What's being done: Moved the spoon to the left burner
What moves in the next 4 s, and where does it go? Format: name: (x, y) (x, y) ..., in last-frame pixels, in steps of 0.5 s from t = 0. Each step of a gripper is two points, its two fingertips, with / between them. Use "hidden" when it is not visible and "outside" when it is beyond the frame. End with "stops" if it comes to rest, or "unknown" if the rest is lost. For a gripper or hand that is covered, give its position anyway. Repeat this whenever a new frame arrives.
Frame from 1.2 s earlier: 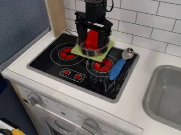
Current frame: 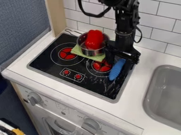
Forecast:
spoon with blue handle: (121, 64) (121, 64) (120, 57) (84, 38) (48, 41) (40, 52) (45, 56) (48, 57) (50, 57)
black robot gripper: (110, 64)/(126, 71) (114, 64)/(126, 70) (115, 56)/(125, 61) (81, 38)/(90, 42) (45, 42)/(53, 45) (37, 53)/(45, 57) (40, 52)/(50, 57) (42, 46)/(56, 53) (43, 43)/(59, 50)

